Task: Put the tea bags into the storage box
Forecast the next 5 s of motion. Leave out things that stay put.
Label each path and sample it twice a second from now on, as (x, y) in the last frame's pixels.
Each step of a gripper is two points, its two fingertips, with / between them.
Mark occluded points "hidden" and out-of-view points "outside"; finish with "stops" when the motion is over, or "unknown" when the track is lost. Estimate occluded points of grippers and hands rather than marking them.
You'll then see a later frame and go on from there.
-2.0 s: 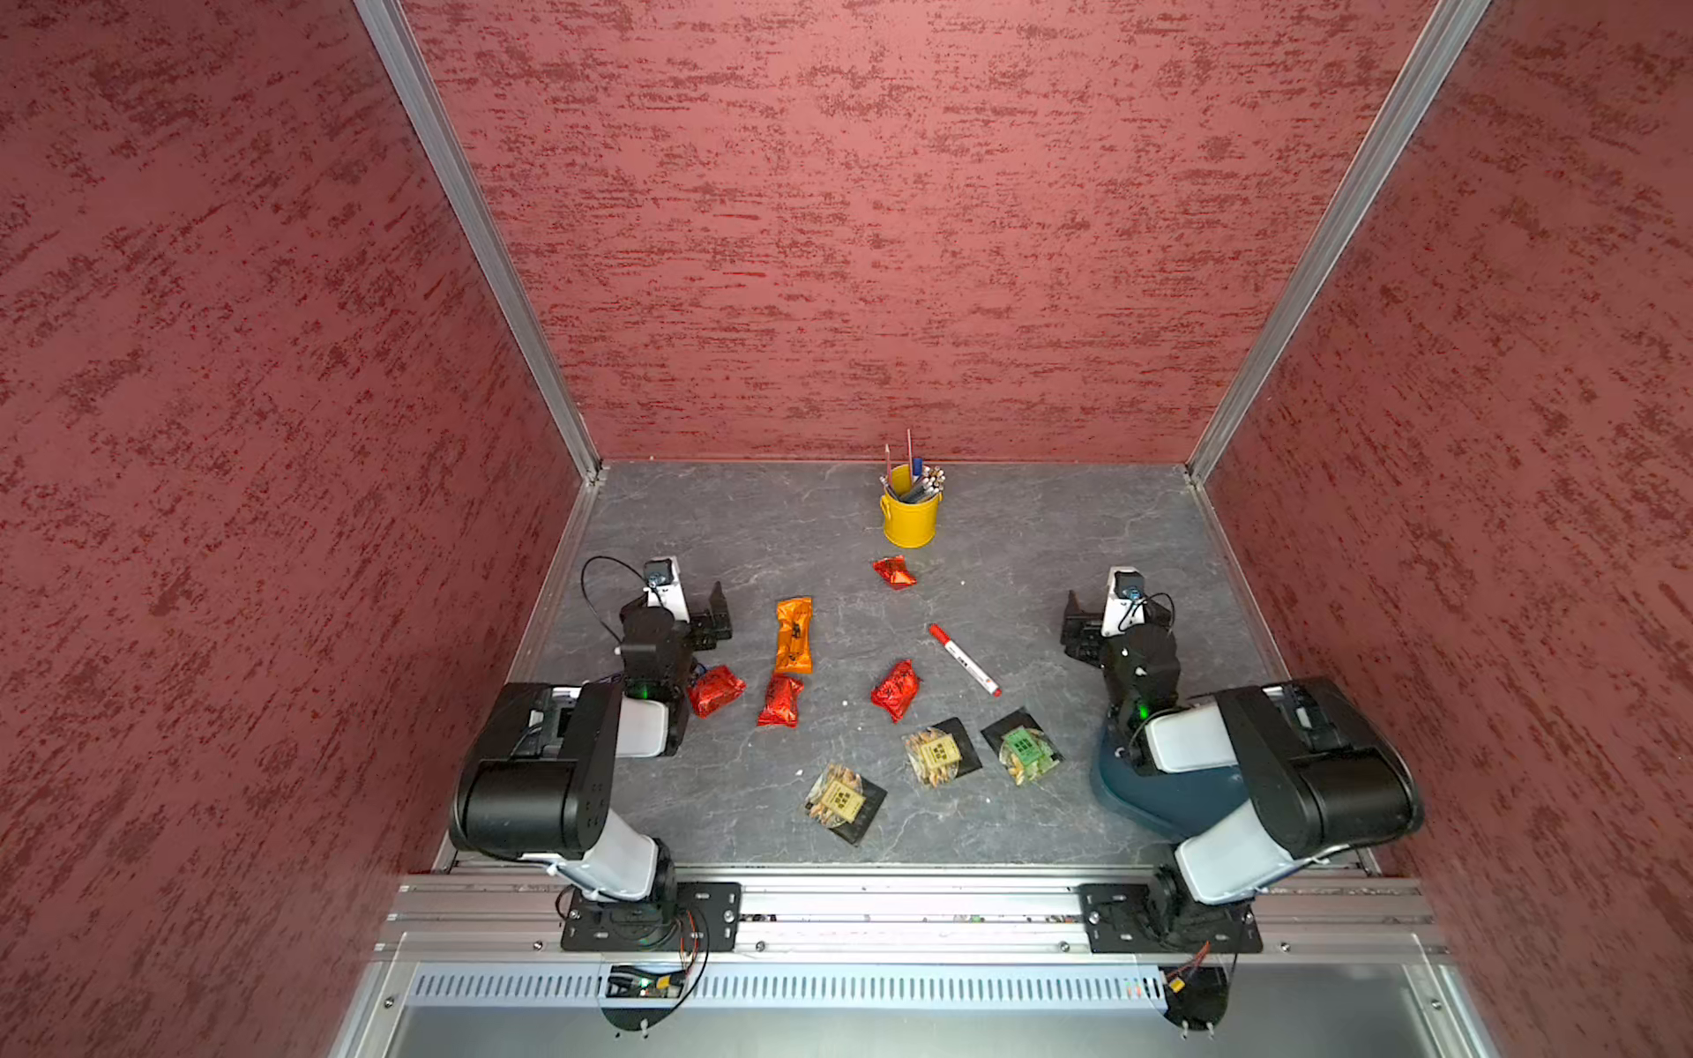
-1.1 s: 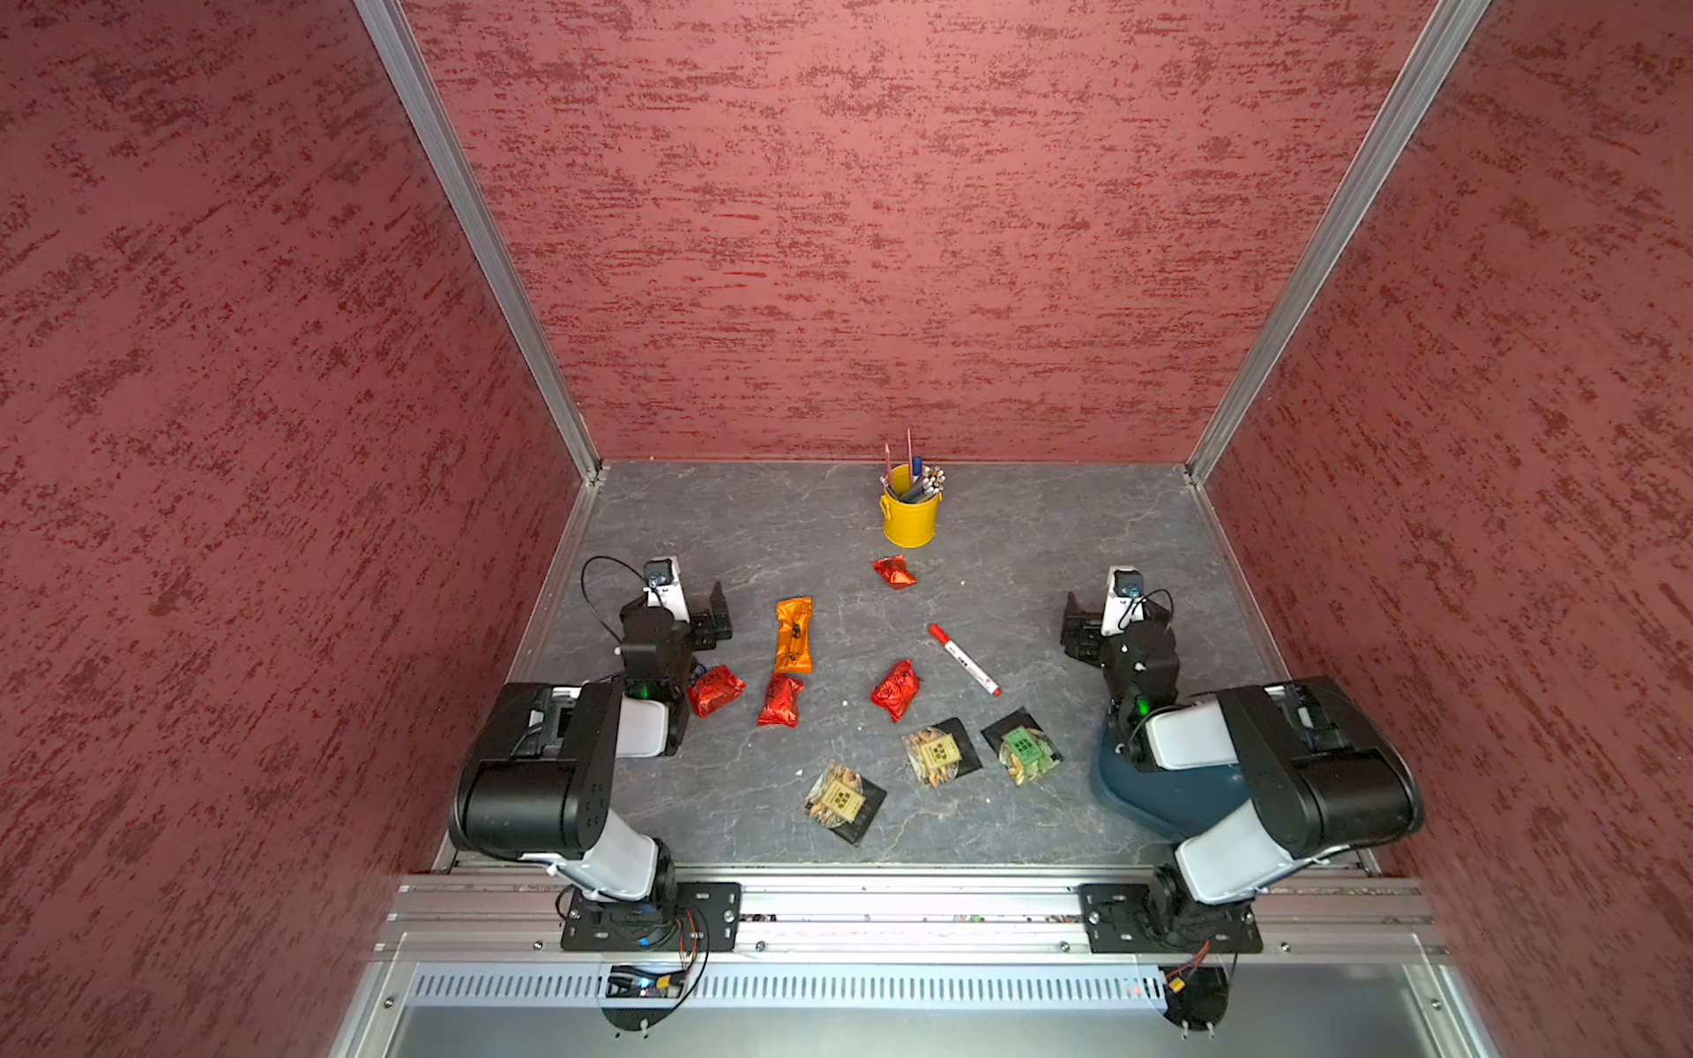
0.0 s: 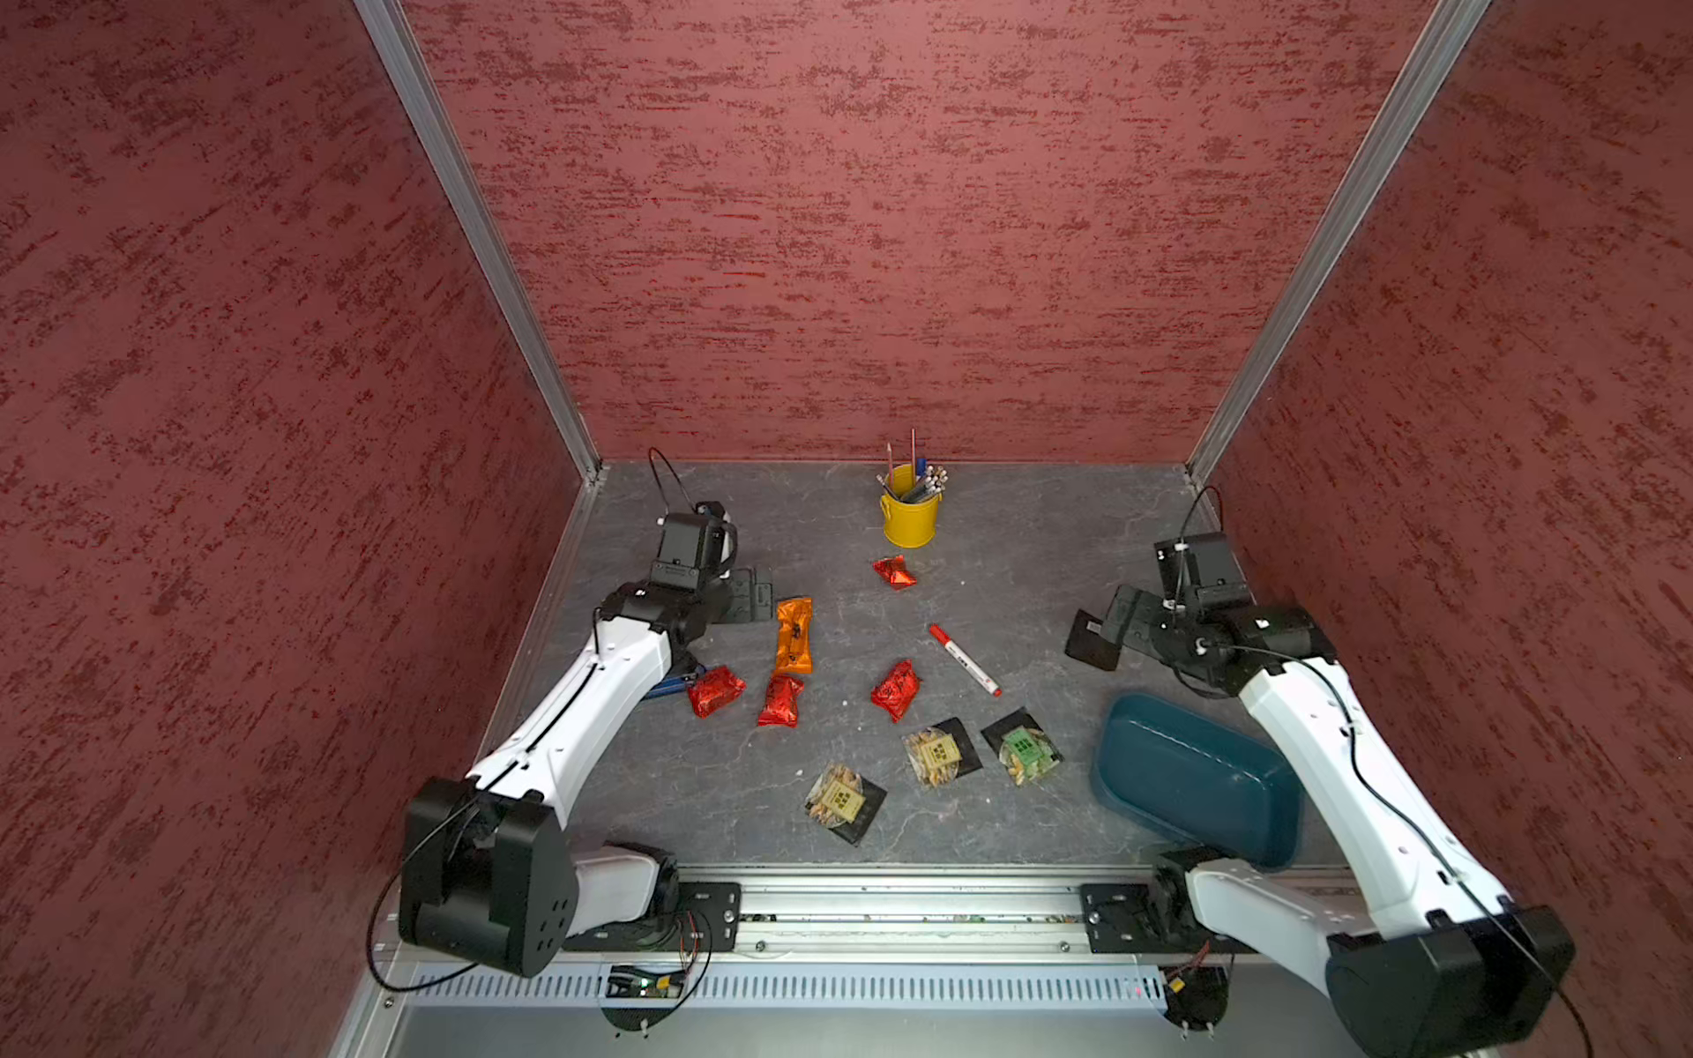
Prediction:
teal storage box: (1196, 778) (1196, 778) (1196, 778) (1196, 778) (1196, 778) (1196, 778) (1196, 778) (1198, 780) (1198, 778) (1174, 747) (1109, 679)
orange tea bag: (794, 635) (794, 635) (794, 635) (794, 635) (788, 639) (785, 632) (783, 629) (780, 627) (775, 625) (767, 617) (745, 605)
robot's left gripper: (699, 588)/(765, 587) (744, 634)/(804, 632) (764, 628)/(821, 628) (776, 640)/(815, 642) (781, 642)/(806, 643) (787, 637)/(803, 638) (789, 633)/(802, 634) (786, 631)/(800, 632) (780, 631)/(794, 632) (772, 617)/(786, 618) (750, 600)/(765, 600)
robot's right gripper: (1113, 617)/(1186, 647) (1115, 674)/(1187, 712) (1107, 688)/(1177, 726) (1101, 703)/(1170, 740) (1097, 708)/(1158, 742) (1097, 721)/(1144, 747) (1094, 726)/(1130, 746) (1100, 727)/(1113, 735) (1110, 727)/(1116, 730) (1110, 681)/(1116, 683) (1048, 624)/(1053, 625)

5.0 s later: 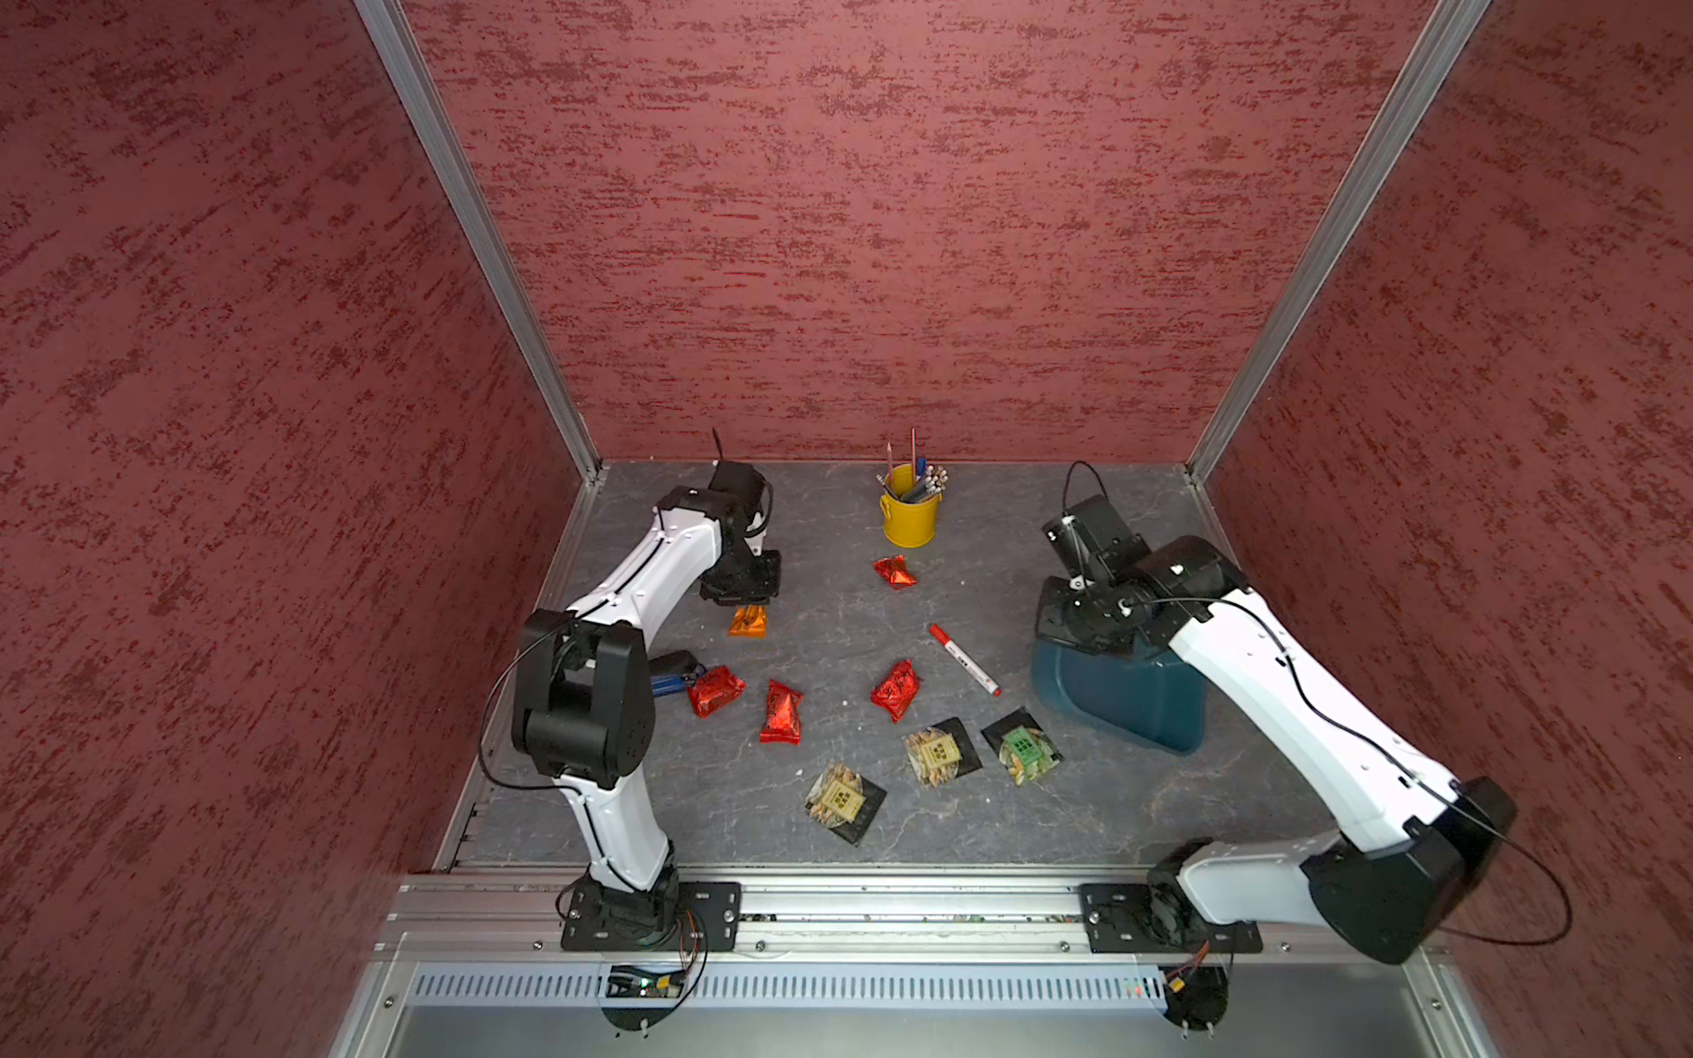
teal storage box: (1119, 682) (970, 633) (876, 623) (841, 617) (841, 607) (827, 619) stops
orange tea bag: (749, 606) (700, 597) (656, 612) (654, 618) (653, 617) (658, 616) (729, 639) (753, 711) (754, 735) stops
robot's left gripper: (752, 601)/(766, 601) (701, 583)/(717, 580) (653, 602)/(669, 596) (651, 612)/(668, 605) (651, 615)/(668, 608) (651, 617)/(670, 609) (709, 611)/(727, 606) (771, 595)/(792, 591) (716, 662)/(784, 647) (706, 760)/(774, 734) (727, 746)/(784, 721)
robot's right gripper: (1054, 628)/(1060, 629) (893, 595)/(898, 595) (810, 597)/(815, 596) (778, 587)/(784, 586) (777, 574)/(782, 574) (767, 576)/(778, 577) (780, 567)/(823, 570) (963, 597)/(1023, 606) (998, 622)/(1057, 637) (1025, 608)/(1081, 628) (1029, 603)/(1085, 623)

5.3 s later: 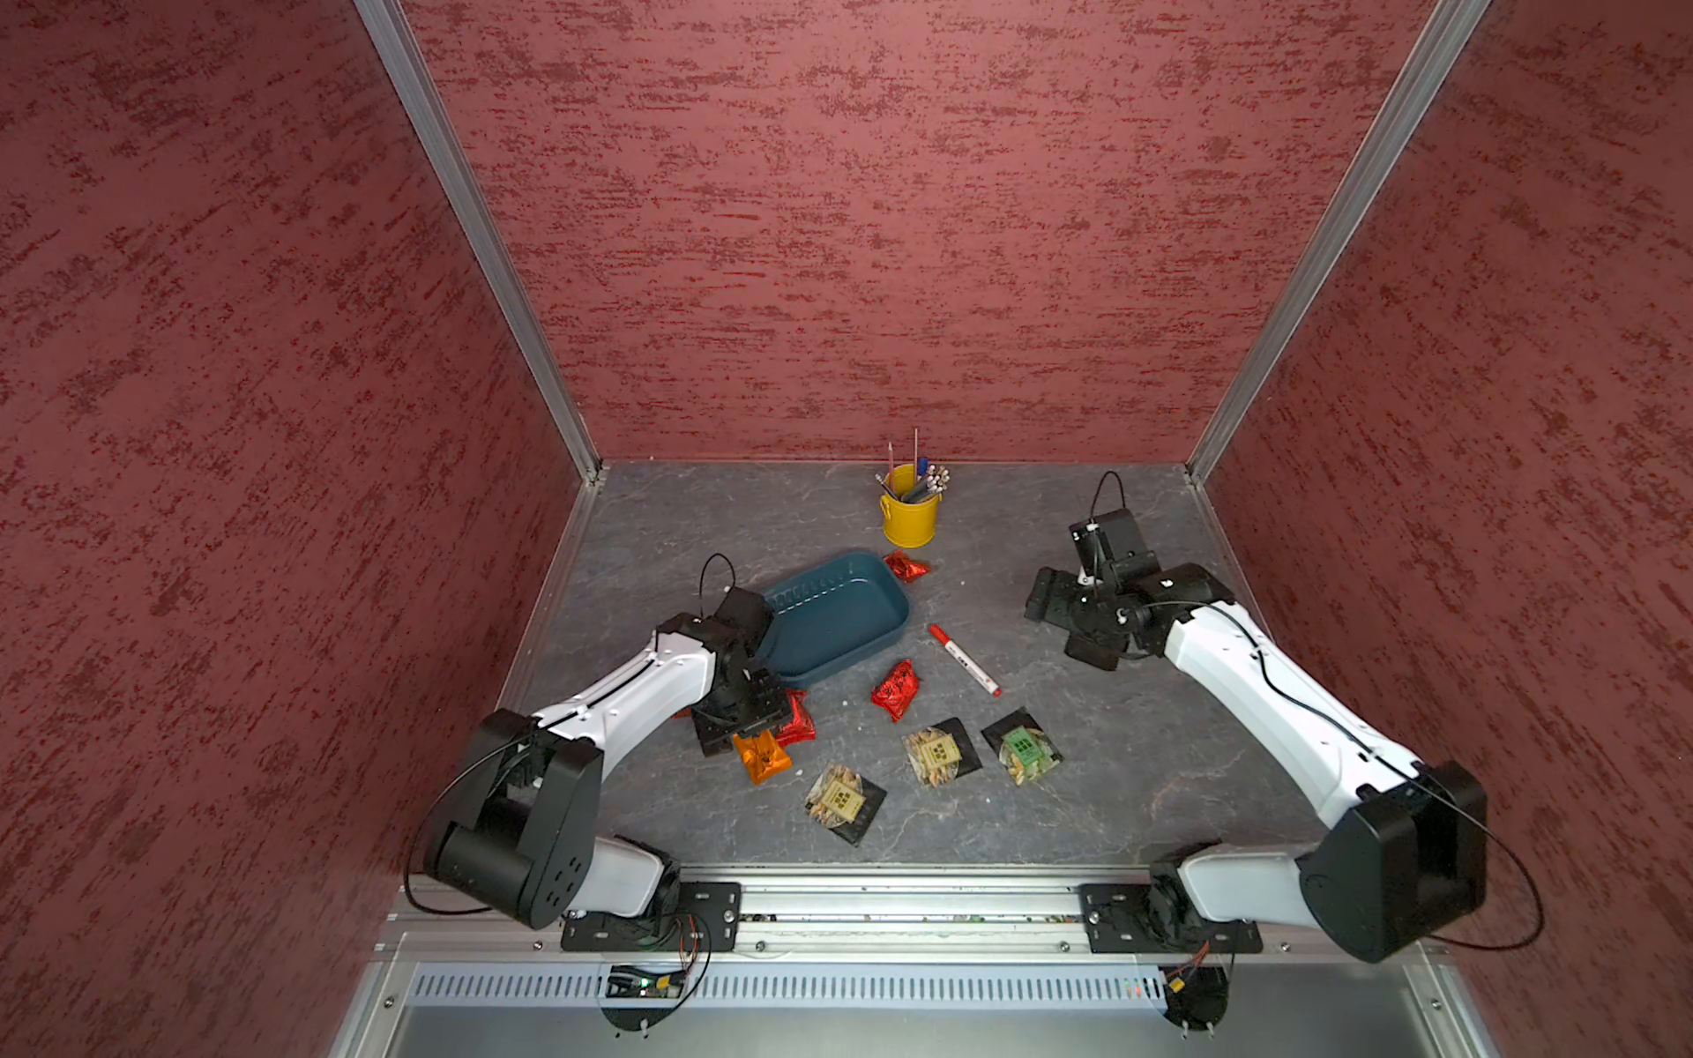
orange tea bag: (754, 735) (751, 747) (749, 745) (759, 700) (774, 655) (805, 623) (817, 630) stops
robot's left gripper: (732, 746)/(781, 724) (734, 756)/(771, 741) (742, 757)/(758, 750) (737, 728)/(750, 723) (775, 638)/(789, 634) (801, 613)/(819, 607) (778, 600)/(836, 582) (722, 635)/(784, 612) (687, 673)/(752, 645) (675, 696)/(741, 668) (666, 719)/(731, 684)
robot's right gripper: (1031, 601)/(1087, 622) (1031, 601)/(1087, 623) (1023, 602)/(1077, 623) (987, 607)/(1038, 626) (933, 584)/(977, 604) (908, 554)/(945, 578) (904, 554)/(937, 578) (906, 558)/(927, 573) (915, 566)/(922, 571) (938, 573)/(946, 578) (914, 593)/(923, 596)

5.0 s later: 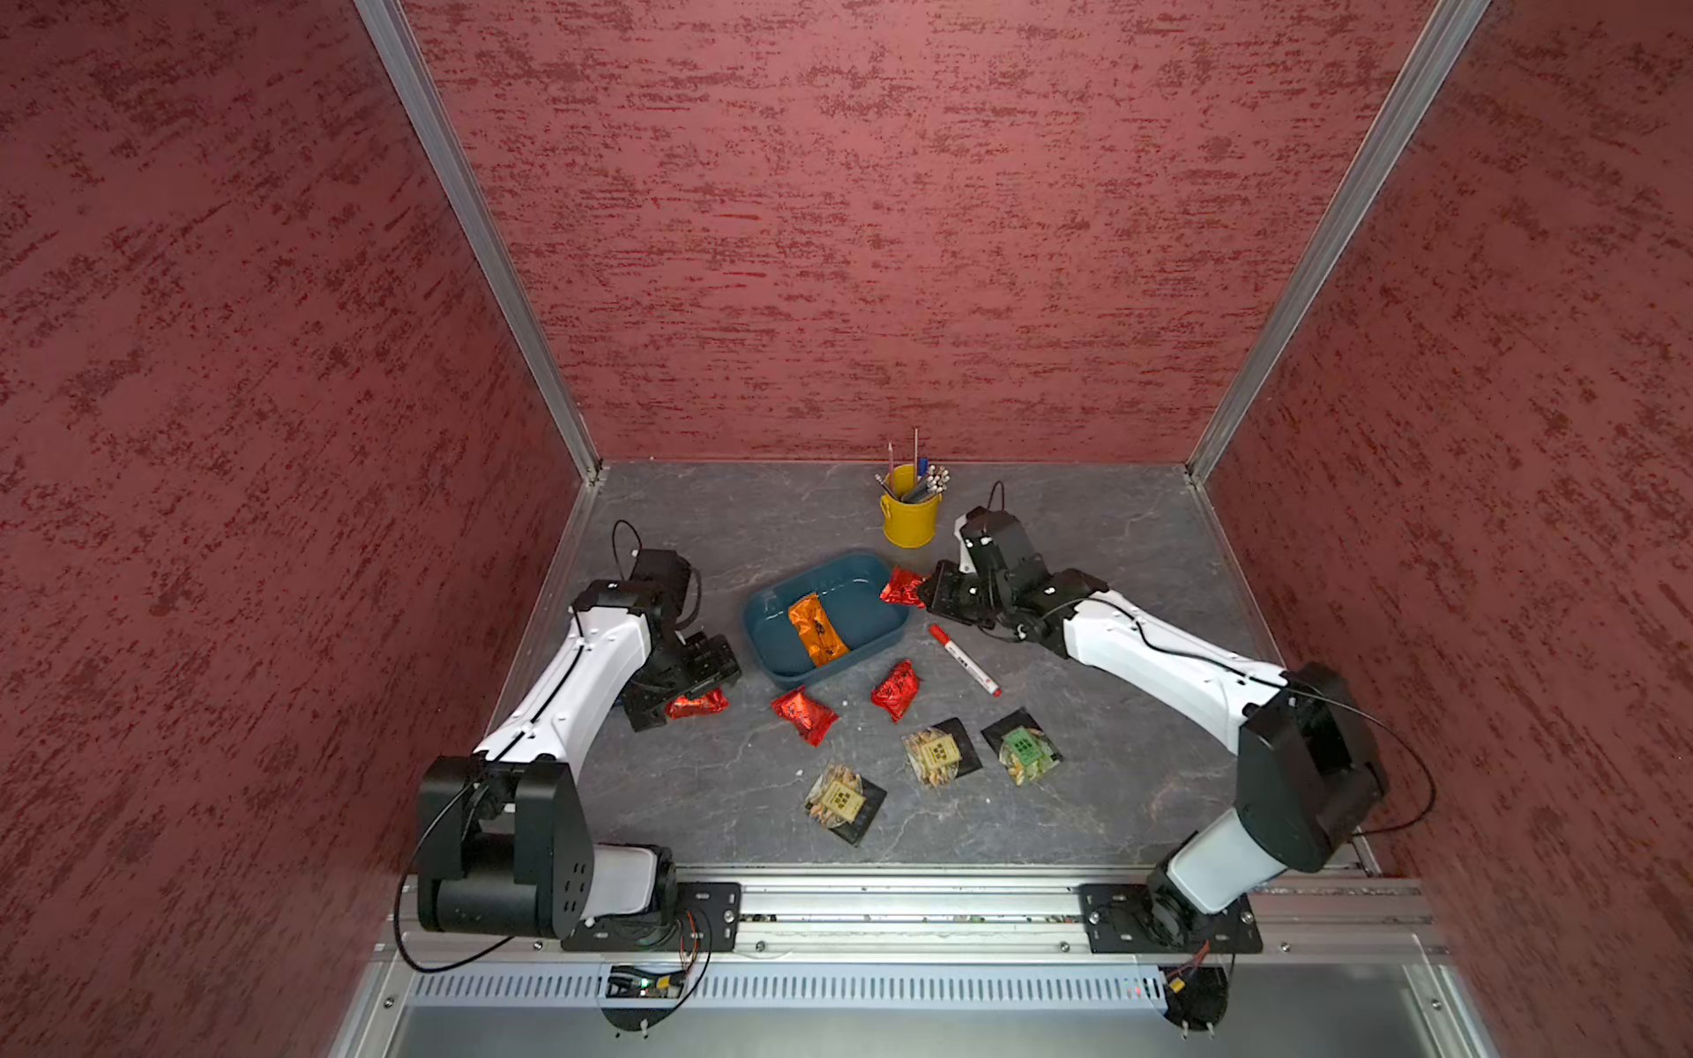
small red tea bag: (905, 587) (874, 607) stops
red tea bag: (696, 696) (696, 696) (696, 696) (701, 696) (712, 693) (722, 688) (721, 685) (720, 665) (741, 632) (769, 624) (783, 635)
robot's left gripper: (667, 719)/(731, 684) (654, 720)/(717, 683) (658, 706)/(714, 672) (674, 694)/(714, 668) (684, 697)/(719, 677) (699, 688)/(722, 677) (700, 681)/(717, 673) (692, 665)/(710, 656) (712, 614)/(730, 607) (747, 604)/(764, 598) (746, 604)/(791, 589)
robot's right gripper: (919, 590)/(927, 593) (857, 596)/(866, 598) (831, 581)/(869, 592) (854, 551)/(893, 564) (866, 561)/(905, 574) (880, 559)/(917, 572) (918, 551)/(955, 567) (943, 567)/(981, 584) (1038, 586)/(1078, 613) (1109, 636)/(1136, 661) (1111, 658)/(1125, 674)

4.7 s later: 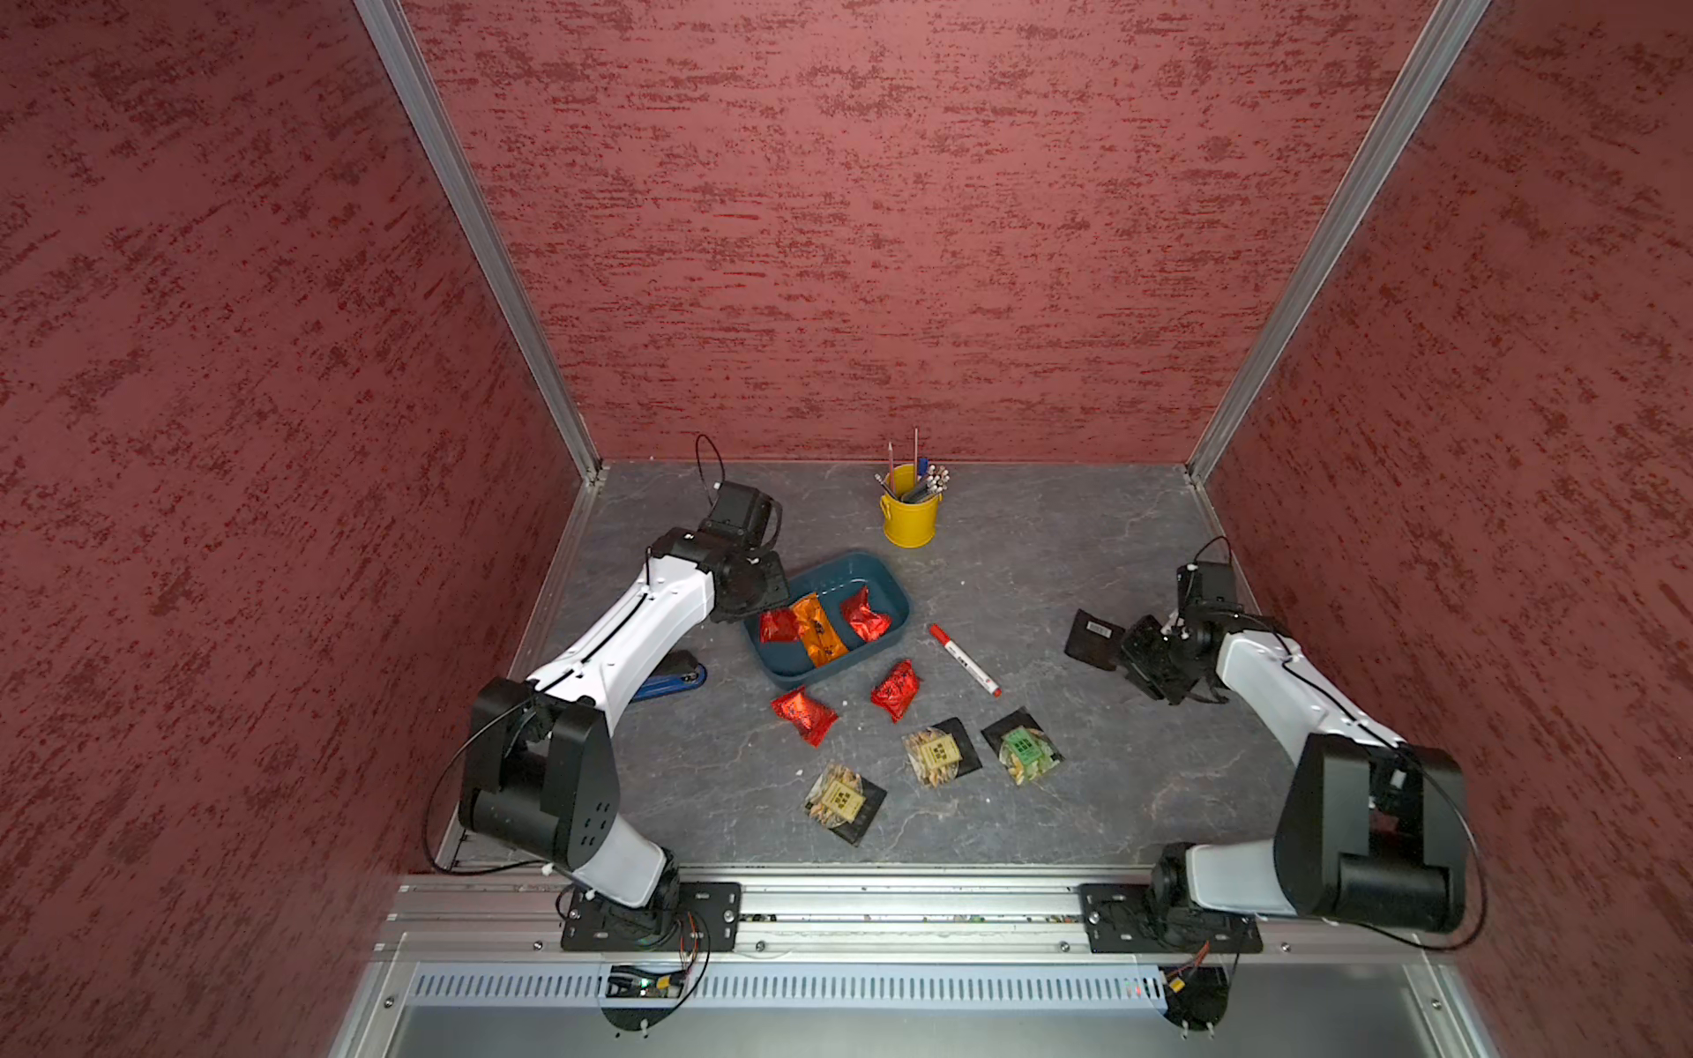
black tea bag: (1095, 640) (1095, 640) (1095, 640) (1092, 637) (1078, 634) (1032, 633) (951, 618) (881, 600) (849, 622) stops
robot's left gripper: (752, 602)/(777, 593) (740, 602)/(792, 585) (728, 609)/(783, 592) (721, 622)/(777, 604) (716, 652)/(776, 634) (732, 710)/(796, 694) (743, 714)/(807, 697) (748, 720)/(812, 704) (758, 717)/(822, 704) (766, 717)/(822, 706) (779, 714)/(816, 707)
robot's right gripper: (1112, 657)/(1128, 674) (1112, 662)/(1124, 677) (1108, 665)/(1118, 677) (1108, 663)/(1112, 668) (1108, 660)/(1109, 661) (1067, 643)/(1068, 644) (972, 610)/(973, 610) (885, 601)/(886, 602) (853, 607)/(883, 623) (874, 596)/(910, 613) (906, 641)/(943, 660)

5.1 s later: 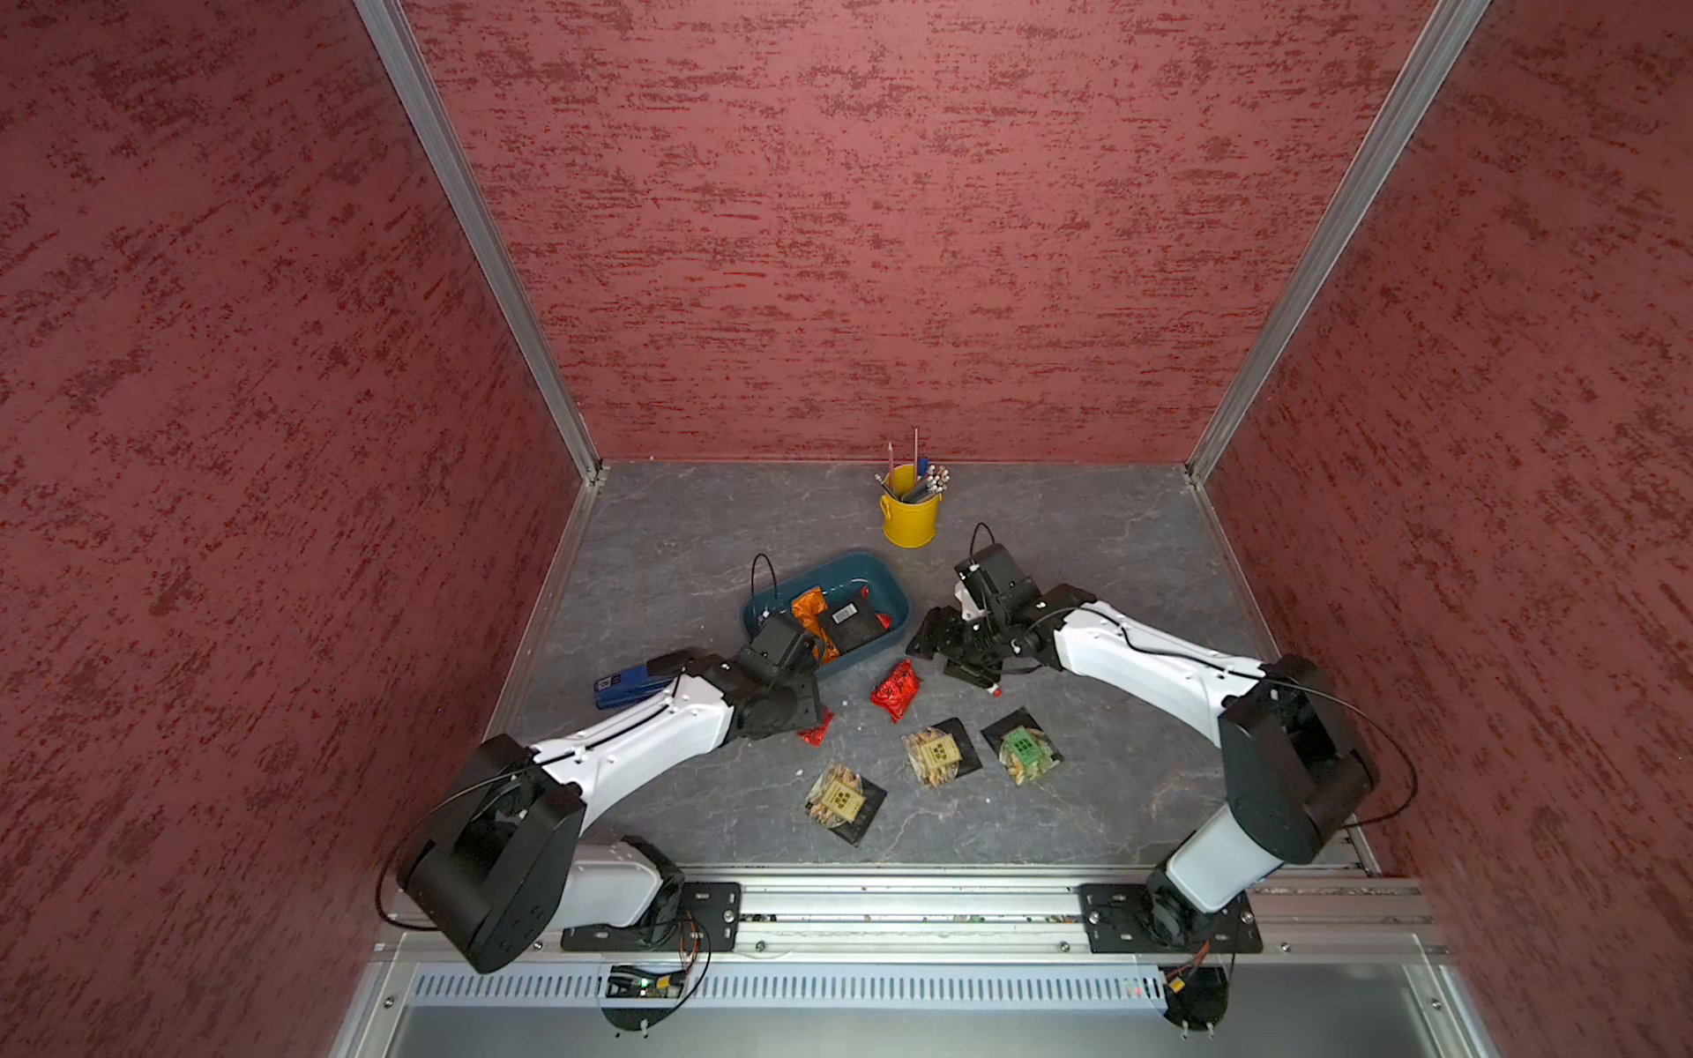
red tea bag: (807, 717) (810, 701) (816, 656) stops
red tea bag: (894, 690) (894, 690) (894, 690) (894, 691) (897, 693) (899, 687) (869, 629) (846, 607) (831, 598) stops
robot's left gripper: (780, 712)/(816, 705) (781, 708)/(808, 703) (786, 643)/(815, 638) (762, 632)/(813, 621) (752, 628)/(815, 615) (740, 661)/(804, 647) (740, 684)/(804, 669) (733, 714)/(799, 698) (727, 743)/(794, 724) (738, 766)/(805, 748) (744, 802)/(812, 783)
robot's right gripper: (909, 649)/(945, 668) (906, 673)/(943, 696) (896, 681)/(930, 709) (882, 683)/(916, 711) (880, 684)/(910, 709) (884, 687)/(908, 705) (861, 615)/(885, 631) (836, 596)/(862, 612) (849, 583)/(879, 602) (869, 716)/(880, 721) (864, 763)/(865, 763)

